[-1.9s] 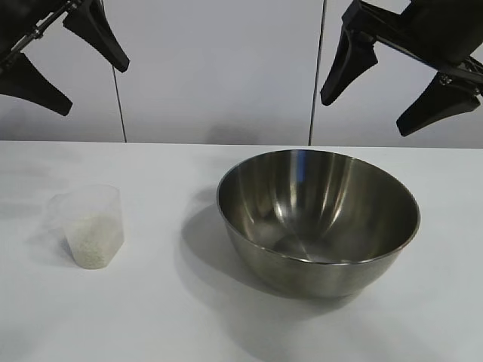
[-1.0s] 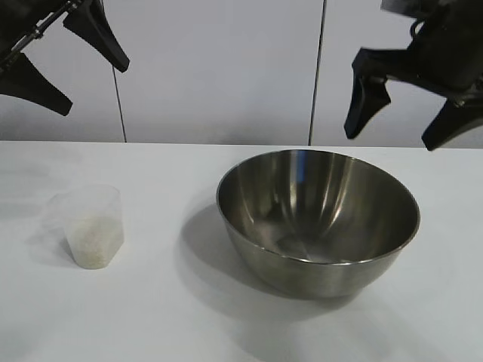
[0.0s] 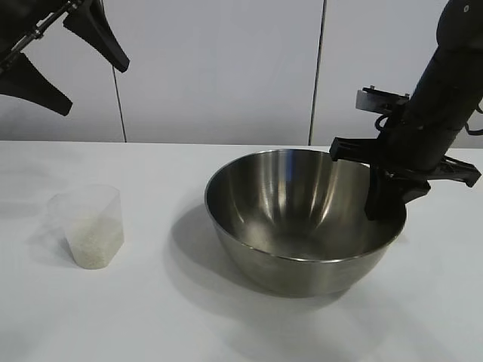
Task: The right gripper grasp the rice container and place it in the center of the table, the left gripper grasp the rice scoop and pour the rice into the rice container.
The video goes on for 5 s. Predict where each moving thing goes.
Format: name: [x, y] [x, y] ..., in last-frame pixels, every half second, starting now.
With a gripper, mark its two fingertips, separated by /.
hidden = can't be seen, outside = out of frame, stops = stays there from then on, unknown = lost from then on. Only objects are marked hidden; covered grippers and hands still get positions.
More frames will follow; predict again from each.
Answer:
stainless steel bowl: [305, 222] [286, 218] [255, 228] [224, 238] [213, 242] stops
left gripper: [125, 69]/[67, 113] [125, 69]/[67, 113] [125, 69]/[67, 113] [125, 69]/[67, 113] [125, 69]/[67, 113] [125, 69]/[67, 113] [125, 69]/[67, 113] [125, 69]/[67, 113] [125, 69]/[67, 112] [125, 67]/[67, 110] [124, 52]/[69, 92]
right gripper: [371, 218]/[386, 213] [361, 212]/[375, 207] [333, 221]/[347, 215] [305, 230]/[320, 224] [261, 208]/[322, 219] [334, 143]/[412, 152] [455, 126]/[475, 135] outside outside outside outside

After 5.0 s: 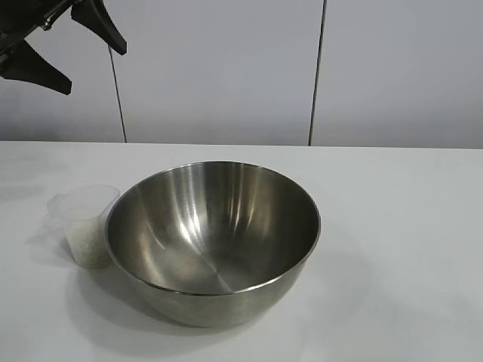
clear plastic rice scoop: [90, 225] [90, 225] [90, 225] [90, 225] [90, 225] [90, 225] [93, 226] [94, 226] [89, 224] [84, 221] [83, 214]
left gripper: [124, 52]/[69, 92] [93, 40]/[35, 59] outside [24, 209]/[14, 219] [47, 234]/[34, 241] [64, 238]/[51, 246] [72, 236]/[61, 245] [69, 229]/[59, 237] [66, 217]/[57, 224] [64, 204]/[56, 210] [65, 191]/[58, 197]

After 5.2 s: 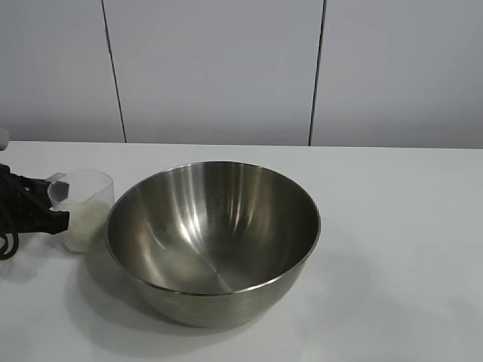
clear plastic rice scoop: [85, 210] [77, 128] [147, 121] [188, 140] [199, 144] [210, 142] [222, 150] [267, 148] hidden hidden [73, 162]
left gripper: [67, 186]/[60, 192] [61, 98]/[54, 104] [151, 79]/[143, 85] [214, 99]/[206, 106] [237, 110]/[230, 117] [252, 117]/[245, 123] [267, 130]/[259, 137] [297, 107]/[290, 115] outside outside [47, 139]/[41, 146]

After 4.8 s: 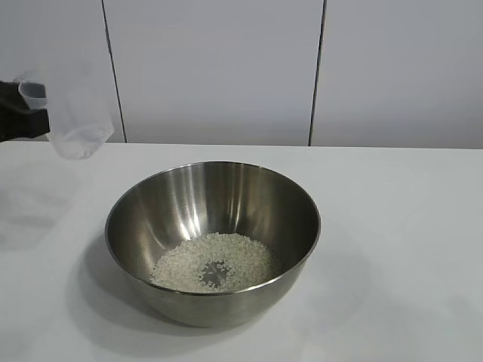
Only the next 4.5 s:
clear plastic rice scoop: [75, 109] [71, 216] [76, 230] [78, 238] stops
left gripper: [43, 90]/[38, 98] [51, 189]/[45, 195] [58, 212]/[51, 219] [58, 241]/[50, 249] [47, 241]/[38, 251] outside outside outside outside outside

